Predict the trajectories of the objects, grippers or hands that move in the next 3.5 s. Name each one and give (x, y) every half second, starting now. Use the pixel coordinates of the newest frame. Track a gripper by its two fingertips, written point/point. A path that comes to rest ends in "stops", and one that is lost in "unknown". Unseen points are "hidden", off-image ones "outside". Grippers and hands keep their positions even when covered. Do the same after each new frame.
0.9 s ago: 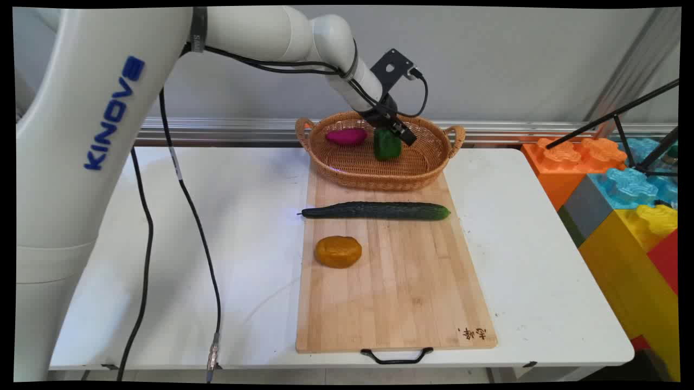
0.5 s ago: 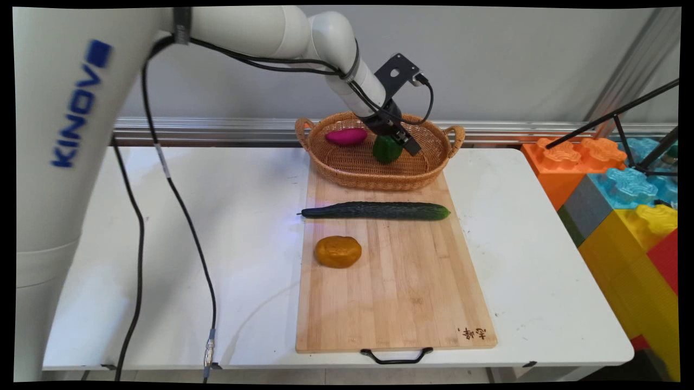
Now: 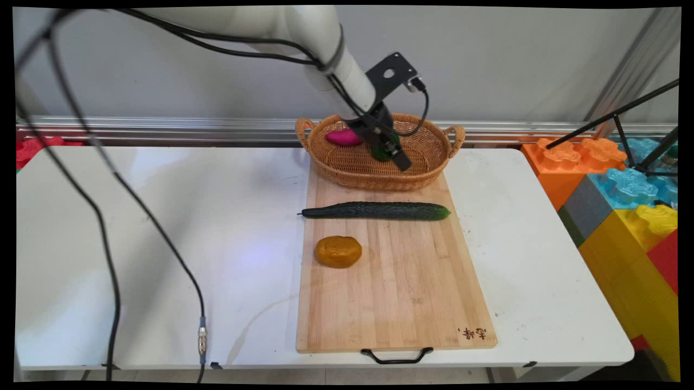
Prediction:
yellow-brown potato: (338, 251) (338, 251) (338, 251) (338, 251) (338, 252) (354, 216) (357, 165) (354, 131)
black robot gripper: (406, 168)/(396, 144) (360, 196)/(356, 171) (345, 225)/(346, 195) (333, 253)/(339, 219) (332, 265)/(338, 238) (348, 228)/(351, 206) (355, 177)/(355, 157) (355, 142)/(352, 125)

